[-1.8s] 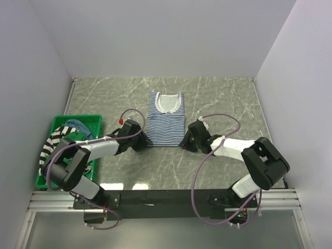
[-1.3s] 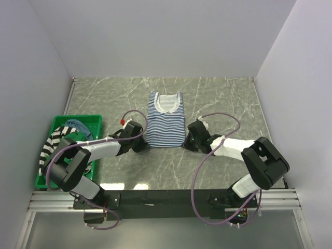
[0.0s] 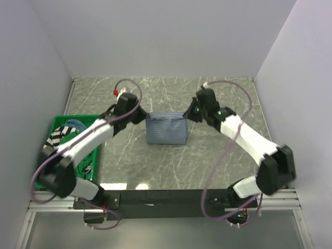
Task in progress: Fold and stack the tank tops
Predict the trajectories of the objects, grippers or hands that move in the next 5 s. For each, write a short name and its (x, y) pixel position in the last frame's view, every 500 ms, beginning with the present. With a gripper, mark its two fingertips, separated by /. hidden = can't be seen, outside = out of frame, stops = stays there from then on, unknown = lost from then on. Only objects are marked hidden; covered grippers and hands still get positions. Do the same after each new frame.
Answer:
blue and white striped tank top: (167, 128) (167, 126) (167, 123) (167, 123) (168, 123) (166, 123) (199, 102) (223, 91) (229, 89) stops
robot's left gripper: (148, 115)/(148, 115) (141, 105)/(146, 100) (146, 125)/(151, 122) (145, 129)/(150, 126) (141, 133)/(146, 129) (138, 137)/(144, 134) (138, 136)/(144, 134) (139, 137)/(144, 135) (141, 135)/(146, 133) (123, 128)/(130, 122) (74, 152)/(77, 138)
robot's right gripper: (184, 116)/(184, 116) (187, 105)/(193, 107) (175, 122)/(181, 123) (185, 126)/(194, 128) (184, 123)/(192, 125) (181, 125)/(181, 125) (212, 104)/(212, 104) (240, 91)/(240, 91) (240, 88)/(249, 91) (220, 82)/(230, 87) (161, 126)/(171, 126)

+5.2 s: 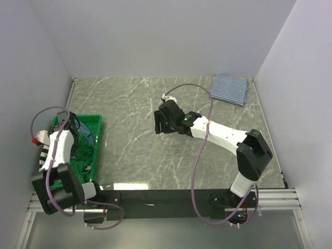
green tank top: (70, 157) (69, 157) (79, 145) (135, 107) (171, 133) (171, 133) (171, 133) (171, 133) (171, 133) (170, 133) (168, 133)
robot's left gripper: (71, 157)/(72, 144) (72, 151)/(72, 151) (66, 119)/(66, 119) (147, 91)/(148, 91) (162, 156)/(171, 156) (169, 144)/(178, 143) (175, 142)/(182, 142) (175, 142)/(177, 142) (166, 141)/(166, 141) (154, 145)/(154, 145) (133, 144)/(133, 144)
robot's right gripper: (156, 129)/(167, 128) (159, 132)/(170, 130) (161, 126)/(172, 125) (197, 101)/(209, 104) (200, 131)/(212, 134) (190, 147)/(199, 149) (193, 142)/(202, 145) (193, 141)/(201, 143) (181, 137)/(189, 138) (179, 141)/(184, 142) (181, 136)/(188, 137)

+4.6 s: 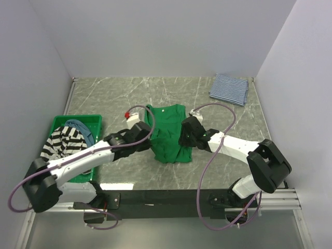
green tank top: (169, 133) (167, 134) (166, 135) (165, 135) (165, 127) (166, 106) (166, 102) (163, 65) (161, 75) (162, 112) (162, 114)
robot's left gripper: (150, 143)/(150, 143) (132, 146)/(132, 146) (131, 147)/(131, 147) (131, 147)/(131, 147) (127, 136)/(127, 136) (109, 95)/(109, 95) (108, 54)/(108, 54) (116, 18)/(116, 18) (121, 80)/(122, 80) (127, 149)/(130, 146) (134, 127)/(134, 127)
robot's right gripper: (179, 141)/(185, 142) (181, 138)/(188, 139) (185, 140)/(190, 142) (187, 139)/(187, 139) (193, 127)/(193, 127) (225, 89)/(225, 89) (233, 60)/(233, 60) (204, 24)/(204, 24) (206, 92)/(206, 92) (206, 138)/(211, 141) (194, 130)/(197, 132)

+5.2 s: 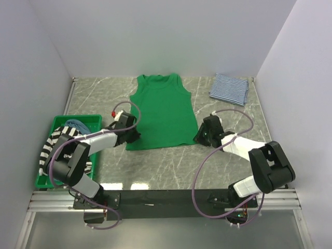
green tank top: (162, 114) (163, 120) (161, 128) (161, 128) (161, 128) (161, 128) (162, 128) (162, 128) (161, 128) (153, 131) (157, 129)
robot's left gripper: (139, 136)/(139, 136) (141, 149)/(141, 149) (138, 161)/(142, 159) (115, 111)/(119, 106) (117, 114)/(120, 111) (118, 113)/(122, 110) (120, 121)/(124, 118) (124, 120)/(126, 118) (124, 118)/(124, 118) (114, 116)/(114, 116) (129, 107)/(129, 107)
robot's right gripper: (194, 140)/(196, 141) (201, 149)/(203, 151) (201, 154)/(204, 155) (144, 150)/(147, 150) (127, 165)/(131, 164) (130, 169)/(132, 168) (142, 167)/(142, 167) (140, 166)/(140, 166) (139, 167)/(139, 167) (129, 172)/(129, 172) (147, 165)/(147, 165)

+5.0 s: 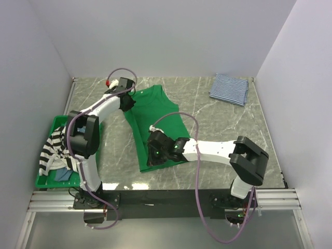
robot's left gripper: (130, 107)/(130, 107) (141, 108)/(141, 108) (143, 111)/(143, 111) (145, 109)/(148, 108) (136, 106)/(138, 105) (135, 109)/(135, 108) (136, 101)/(141, 99) (136, 77)/(145, 71) (160, 131)/(168, 129) (174, 151)/(183, 150) (182, 160)/(187, 160)
robot's right gripper: (148, 165)/(148, 165) (157, 165)/(157, 165) (161, 166)/(161, 166) (162, 165)/(166, 166) (152, 157)/(156, 156) (144, 170)/(148, 168) (128, 167)/(133, 165) (161, 116)/(167, 117) (178, 109)/(184, 110) (176, 110)/(178, 110) (178, 111)/(178, 111)

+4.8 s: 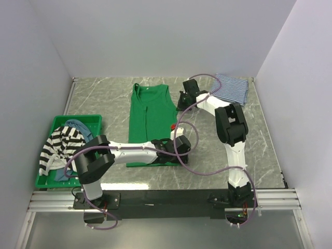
green tank top: (154, 128) (157, 127) (159, 127) (160, 128) (161, 129) (161, 129) (159, 129) (157, 129) stops
robot's left gripper: (179, 159)/(187, 159) (183, 165)/(183, 165) (182, 165)/(186, 165) (172, 173)/(179, 175) (174, 173)/(179, 175) (176, 174)/(176, 174) (166, 166)/(166, 166) (150, 165)/(150, 165) (145, 167)/(145, 167) (144, 169)/(146, 168) (144, 163)/(149, 162)
robot's right gripper: (178, 110)/(178, 110) (182, 113)/(182, 113) (190, 121)/(190, 121) (192, 120)/(192, 120) (193, 121)/(193, 121) (193, 120)/(193, 120) (190, 113)/(190, 113) (170, 107)/(170, 107) (167, 111)/(167, 111) (164, 110)/(166, 110) (165, 106)/(170, 106)

